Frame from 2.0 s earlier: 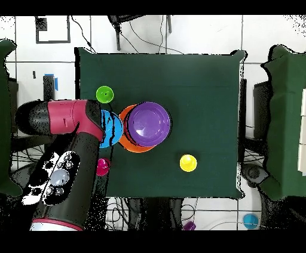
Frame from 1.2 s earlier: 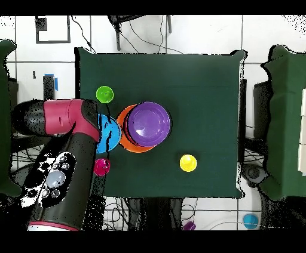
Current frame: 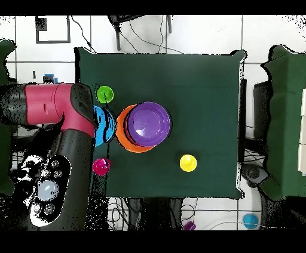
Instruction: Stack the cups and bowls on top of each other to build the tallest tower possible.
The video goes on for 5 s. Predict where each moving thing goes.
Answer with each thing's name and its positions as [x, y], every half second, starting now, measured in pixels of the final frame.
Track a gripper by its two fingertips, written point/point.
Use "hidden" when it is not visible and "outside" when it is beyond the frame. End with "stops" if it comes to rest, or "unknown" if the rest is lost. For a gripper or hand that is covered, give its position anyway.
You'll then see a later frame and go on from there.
blue bowl: [93, 126] [100, 112] [106, 102] [110, 98] [121, 97] [131, 97] [137, 99] [142, 103] [147, 108] [149, 110] [150, 110]
gripper: [80, 108]/[80, 108] [89, 96]/[89, 96] [100, 86]/[100, 86] [105, 85]/[105, 85] [115, 82]/[115, 82] [125, 79]/[125, 79] [129, 75]/[129, 75] [134, 84]/[134, 84] [139, 90]/[139, 90] stops

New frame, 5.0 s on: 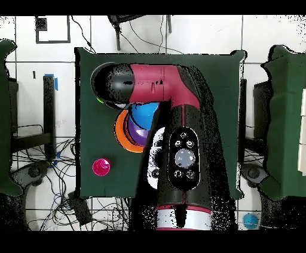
blue bowl: [150, 110] [149, 113] [153, 118] [158, 120] [159, 122] [159, 122] [157, 122] [153, 123] [152, 126] [149, 127] [146, 128]
gripper: [139, 92]/[139, 92] [138, 95]/[138, 95] [140, 101]/[140, 101] [145, 104]/[145, 104] [146, 106]/[146, 106] [146, 106]/[146, 106] [145, 106]/[145, 106] [142, 107]/[142, 107] [140, 111]/[140, 111] [138, 112]/[138, 112] [135, 112]/[135, 112]

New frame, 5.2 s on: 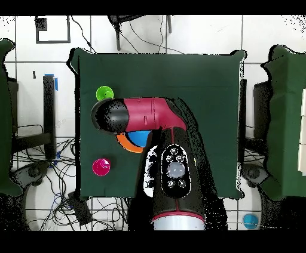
blue bowl: [145, 128] [144, 128] [142, 127] [141, 127] [140, 127] [140, 127] [140, 128] [139, 130] [138, 133] stops
gripper: [133, 113]/[133, 113] [131, 113]/[131, 113] [128, 114]/[128, 114] [126, 114]/[126, 114] [125, 114]/[125, 114] [125, 114]/[125, 114] [125, 115]/[125, 115] [124, 118]/[124, 118] [123, 121]/[123, 121] stops

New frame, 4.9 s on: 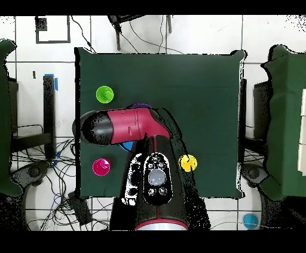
blue bowl: [138, 134] [138, 134] [138, 134] [138, 134] [140, 134] [143, 134] [144, 134] [144, 134] [143, 131] [143, 129] [146, 129]
gripper: [123, 122]/[123, 122] [123, 122]/[123, 122] [123, 122]/[123, 122] [123, 122]/[123, 122] [125, 123]/[125, 123] [128, 123]/[128, 123] [130, 124]/[130, 124] [129, 125]/[130, 125] [125, 124]/[134, 129] [124, 125]/[133, 130] [122, 123]/[132, 128]

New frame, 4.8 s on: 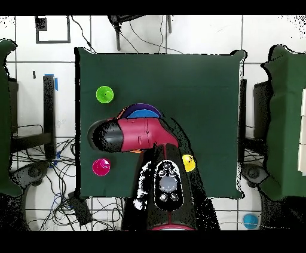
blue bowl: [143, 129] [148, 130] [145, 128] [155, 131] stops
purple bowl: [143, 126] [148, 127] [146, 127] [151, 129] stops
gripper: [124, 125]/[133, 130] [120, 122]/[129, 127] [113, 123]/[123, 129] [108, 121]/[118, 127] [96, 118]/[107, 122] [81, 110]/[92, 115] [77, 98]/[88, 103] [80, 91]/[91, 96] [87, 94]/[98, 99] [91, 94]/[101, 99] [92, 94]/[102, 99]

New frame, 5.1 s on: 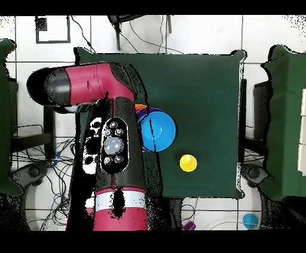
gripper: [93, 93]/[103, 98] [93, 92]/[103, 97] [92, 87]/[102, 92] [91, 75]/[101, 80] [89, 68]/[99, 73] [96, 68]/[106, 73] [108, 62]/[117, 68] [112, 54]/[121, 61] [112, 55]/[122, 62] [114, 60]/[123, 66] [115, 61]/[124, 67]

